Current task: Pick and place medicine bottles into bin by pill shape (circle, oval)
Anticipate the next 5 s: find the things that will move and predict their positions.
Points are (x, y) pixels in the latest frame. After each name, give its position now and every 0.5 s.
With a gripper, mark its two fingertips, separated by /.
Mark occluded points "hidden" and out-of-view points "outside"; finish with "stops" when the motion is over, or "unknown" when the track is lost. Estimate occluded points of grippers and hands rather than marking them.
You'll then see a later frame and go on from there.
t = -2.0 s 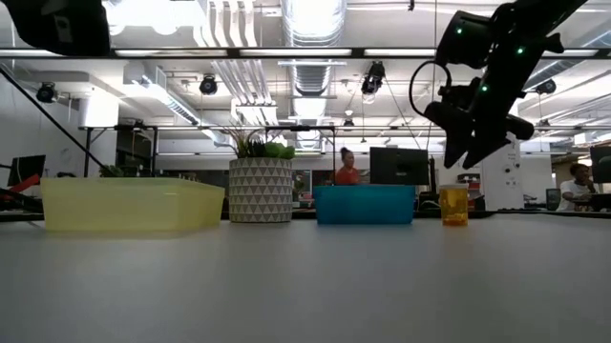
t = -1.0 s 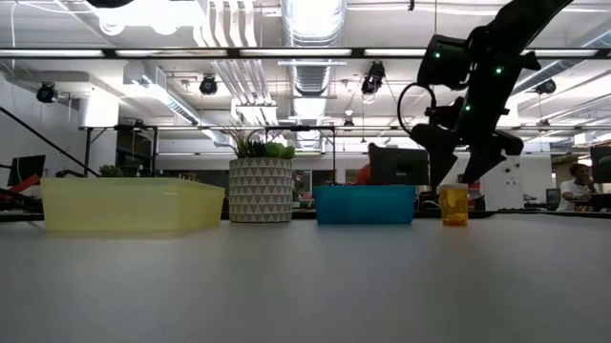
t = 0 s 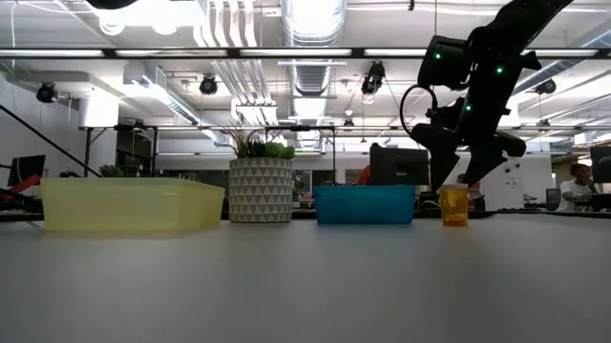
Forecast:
amber pill bottle: (454, 205) (454, 205) (454, 205) (454, 205) (454, 205) (448, 193) (433, 162) (406, 137) (394, 164) (387, 181) (387, 194)
robot's left gripper: outside outside outside outside outside outside outside outside outside stops
robot's right gripper: (437, 188)/(463, 188) (437, 188)/(463, 188) (437, 188)/(463, 187) (439, 188)/(461, 188) (441, 188)/(459, 188) (435, 176)/(452, 176) (421, 151)/(437, 152) (394, 112)/(408, 114) (385, 153)/(400, 152) (375, 166)/(389, 165) (376, 183)/(390, 181)

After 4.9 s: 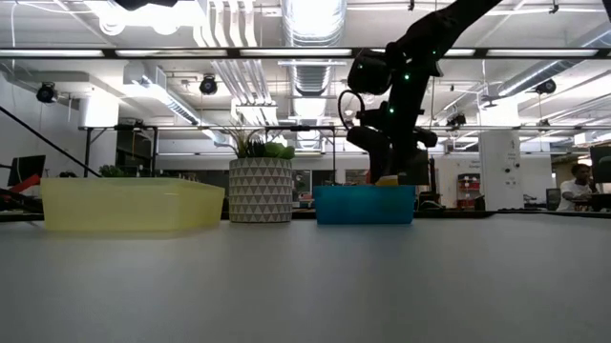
robot's left gripper: (172, 3)/outside (173, 4)/outside (176, 10)/outside (176, 13)/outside (176, 17)/(161, 0) stops
robot's right gripper: (377, 180)/(390, 178) (374, 187)/(394, 183) (376, 154)/(395, 153) (387, 122)/(402, 130) (402, 98)/(417, 119) (564, 116)/(583, 125) outside outside outside outside outside

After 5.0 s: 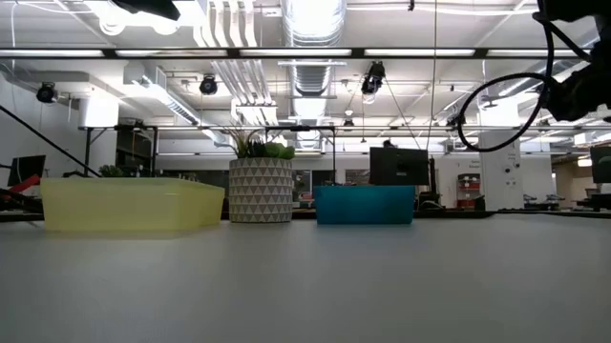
clear bluish pill bottle: hidden (466, 139) (333, 138) (247, 126) (228, 110) (231, 108) (231, 80) (235, 34) (231, 15) (219, 13) (245, 42)
robot's left gripper: (176, 17)/(161, 1) (179, 24)/(165, 11) (195, 68)/(185, 60) (205, 109)/(202, 107) (223, 130)/(222, 133) (224, 130)/(224, 131) (229, 109)/(228, 109) (241, 48)/(239, 44) (244, 38)/(242, 34) stops
robot's right gripper: outside (469, 124)/(477, 131) (313, 124)/(319, 129) (243, 110)/(250, 114) (233, 96)/(239, 99) (236, 98)/(242, 101) (249, 43)/(259, 57) (264, 28)/(271, 43) (241, 14)/(249, 31) (224, 14)/(232, 26) (227, 18)/(230, 24)

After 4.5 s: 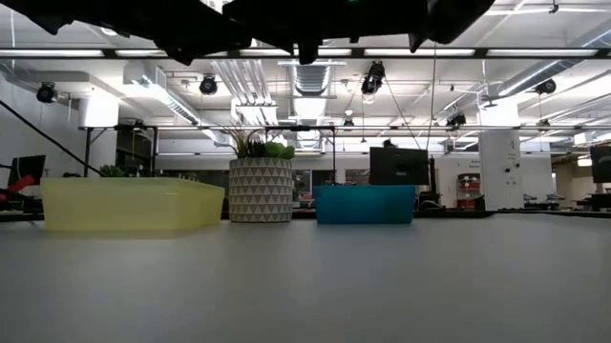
clear bluish pill bottle: (219, 13) (245, 42) (270, 71) (291, 94) (291, 94) (291, 94) (290, 95) (276, 199) (273, 225) stops
robot's left gripper: (246, 39)/(245, 35) (246, 39)/(245, 34) (237, 53)/(233, 44) (258, 46)/(256, 35) (283, 72)/(286, 63) (287, 67)/(289, 62) (287, 68)/(288, 64) (268, 76)/(268, 75) (257, 79)/(257, 79) (250, 56)/(250, 55) (248, 54)/(248, 53)
robot's right gripper: (224, 14)/(232, 26) (227, 18)/(230, 24) (252, 45)/(255, 51) (282, 101)/(285, 104) (282, 101)/(285, 104) (282, 101)/(285, 104) (281, 99)/(285, 104) (284, 82)/(291, 92) (286, 154)/(292, 160) (278, 227)/(285, 226) (279, 236)/(281, 235)

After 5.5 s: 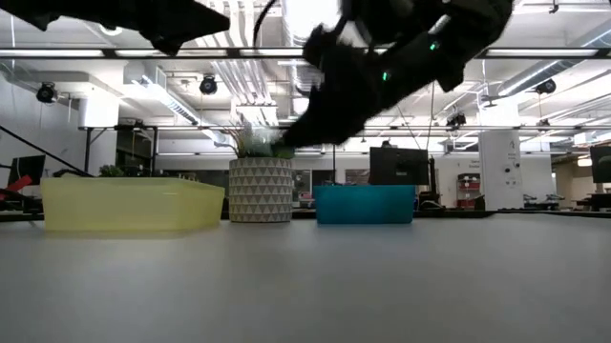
clear bluish pill bottle: (268, 142) (264, 50) (264, 50) (264, 50) (259, 56) (231, 86) hidden hidden hidden hidden hidden
robot's left gripper: (226, 25)/(226, 24) (227, 25)/(224, 18) (252, 41)/(245, 22) (258, 43)/(254, 29) (258, 43)/(256, 35) (240, 70)/(241, 65) (185, 120)/(189, 120) (158, 169)/(165, 169) (160, 184)/(167, 184) (157, 190)/(164, 190) (154, 192)/(165, 192)
robot's right gripper: (271, 150)/(272, 153) (263, 60)/(265, 66) (262, 59)/(264, 65) (262, 60)/(264, 65) (262, 59)/(265, 67) (281, 63)/(290, 75) (292, 72)/(302, 82) (292, 75)/(302, 85) (293, 76)/(302, 86) stops

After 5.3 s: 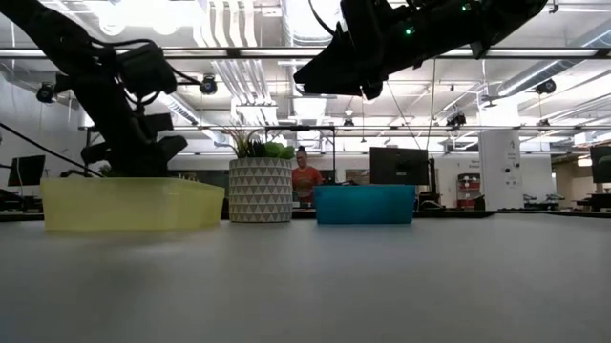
robot's left gripper: (153, 189)/(164, 189) (164, 168)/(175, 168) (213, 97)/(218, 88) (222, 49)/(222, 40) stops
robot's right gripper: (294, 80)/(303, 90) (294, 77)/(304, 87) (315, 88)/(324, 107) (483, 126)/(505, 155) outside outside outside outside outside outside (521, 0)/(524, 39)

